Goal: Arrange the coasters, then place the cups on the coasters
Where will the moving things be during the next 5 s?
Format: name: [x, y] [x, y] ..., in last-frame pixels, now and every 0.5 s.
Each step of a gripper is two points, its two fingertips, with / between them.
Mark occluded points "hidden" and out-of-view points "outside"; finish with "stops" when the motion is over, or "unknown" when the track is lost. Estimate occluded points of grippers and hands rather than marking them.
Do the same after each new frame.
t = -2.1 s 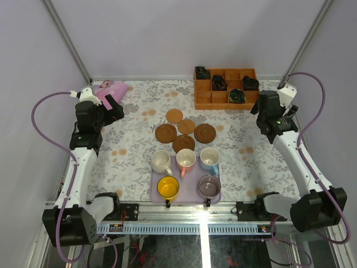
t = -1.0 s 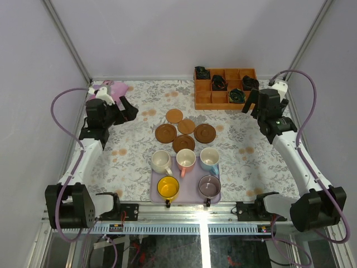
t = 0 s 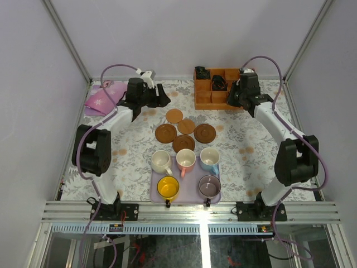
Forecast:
light wooden coaster: [174, 116] [174, 116] [174, 116] [174, 116] [174, 116] [171, 116] [161, 116] [152, 117] [147, 119] [146, 123] [146, 126]
light wooden coaster: [186, 126] [186, 126] [186, 126] [186, 126] [186, 126] [186, 126] [199, 123] [214, 119] [231, 120] [237, 130] [236, 137]
robot's left gripper: [158, 99]/[168, 99] [170, 102]/[170, 102] [178, 113]/[178, 113] [178, 116]/[178, 116] [177, 115]/[178, 115] [164, 112]/[165, 112] [157, 112]/[158, 112] [143, 116]/[145, 115] [140, 120]/[141, 120] [139, 124]/[141, 123] [137, 118]/[143, 116]
robot's right gripper: [226, 100]/[227, 101] [201, 108]/[201, 108] [196, 116]/[196, 116] [195, 121]/[195, 121] [188, 118]/[188, 118] [187, 126]/[187, 126] [197, 118]/[197, 118] [218, 114]/[218, 114] [235, 123]/[235, 123] [237, 134]/[237, 134] [229, 128]/[230, 128]

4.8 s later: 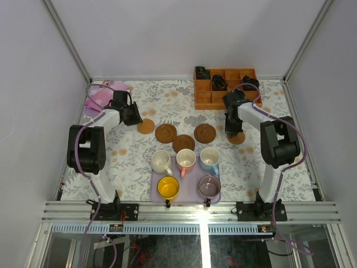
dark brown coaster: [166, 133] [166, 133] [166, 133] [166, 128] stops
dark brown coaster: [184, 144] [184, 144] [184, 144] [184, 144] [184, 144] [184, 144] [184, 144] [184, 144] [186, 134] [186, 128] [186, 124]
robot's left gripper: [137, 122]/[141, 121] [153, 120]/[158, 119] [164, 130]/[168, 129] [165, 124]/[169, 123] [163, 124]/[168, 123] [170, 121]/[174, 121] [179, 137]/[180, 138] [182, 138]/[183, 138] [187, 125]/[188, 125] [180, 116]/[182, 116] [181, 116]/[184, 116]
robot's right gripper: [231, 137]/[231, 137] [224, 125]/[224, 125] [207, 132]/[207, 132] [203, 129]/[203, 129] [203, 128]/[203, 128] [209, 126]/[209, 126] [216, 124]/[216, 124] [219, 117]/[219, 117] [224, 113]/[224, 113] [227, 111]/[227, 111] [226, 115]/[226, 115]

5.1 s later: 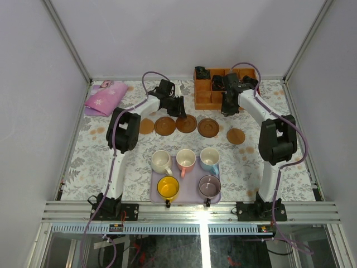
light wooden coaster: [235, 136] [235, 136] [235, 136] [235, 136] [235, 136] [235, 136] [235, 135] [234, 132] [231, 128] stops
robot's left gripper: [182, 116]/[184, 116] [185, 124]/[187, 124] [185, 125]/[188, 125] [186, 127]/[189, 127] [185, 125]/[190, 125] [167, 113]/[173, 113] [153, 113]/[160, 111] [148, 112]/[155, 110] stops
robot's right gripper: [225, 116]/[225, 116] [218, 122]/[218, 122] [214, 122]/[214, 122] [211, 124]/[211, 124] [214, 121]/[214, 121] [232, 129]/[232, 129] [235, 134]/[235, 134] [232, 126]/[232, 126] [229, 121]/[229, 121] [227, 122]/[227, 122] [223, 123]/[223, 123]

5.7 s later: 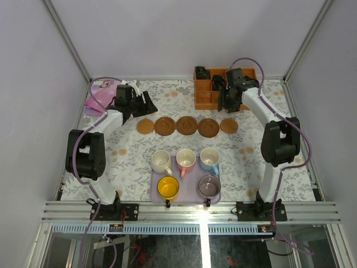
light blue cup: [210, 160] [210, 160] [210, 160] [210, 160] [210, 160] [210, 159] [212, 154] [215, 148] [227, 127] [234, 119] [234, 118]
robot's left gripper: [146, 111]/[156, 109] [147, 115]/[157, 113] [149, 115]/[160, 114] [152, 118]/[162, 117] stops
robot's right gripper: [218, 111]/[228, 112] [216, 130]/[235, 129] [215, 152]/[233, 148] [212, 168]/[229, 164] [210, 166]/[225, 162] [210, 168]/[221, 165] [213, 168]/[216, 167] [216, 156]/[219, 155] [224, 133]/[227, 133] [235, 126]/[237, 126] [233, 126]/[236, 126]

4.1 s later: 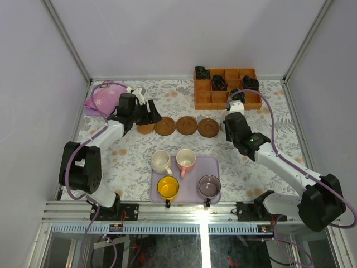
light blue cup: [230, 123] [235, 118] [234, 118] stops
robot's left gripper: [151, 119]/[162, 117] [151, 121]/[162, 119] [151, 120]/[162, 119] [151, 120]/[162, 119] [152, 120]/[162, 119] [152, 120]/[162, 119] [152, 120]/[163, 119] [152, 120]/[163, 119] [152, 119]/[163, 118] [157, 121]/[168, 120] [157, 121]/[168, 120]
robot's right gripper: [230, 130]/[233, 130] [235, 126]/[237, 126] [233, 126]/[235, 126] [232, 127]/[235, 127] [232, 127]/[234, 127] [231, 126]/[234, 126] [227, 125]/[239, 125] [228, 126]/[242, 126] [222, 134]/[242, 134] [208, 172]/[226, 167] [213, 182]/[230, 178]

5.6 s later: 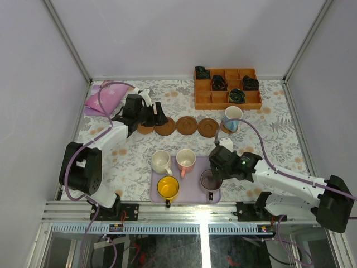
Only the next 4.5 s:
purple cup with black handle: [211, 182] [210, 176] [209, 172] [209, 170] [209, 170] [209, 170] [210, 168] [212, 160] hidden hidden
robot's right gripper: [214, 175]/[228, 172] [210, 164]/[224, 161] [207, 158]/[227, 154] [207, 177]/[225, 169] [207, 183]/[223, 175] [205, 182]/[221, 175] [212, 179]/[213, 178] [216, 176]/[218, 175] [209, 153]/[212, 152] [212, 134]/[215, 134]

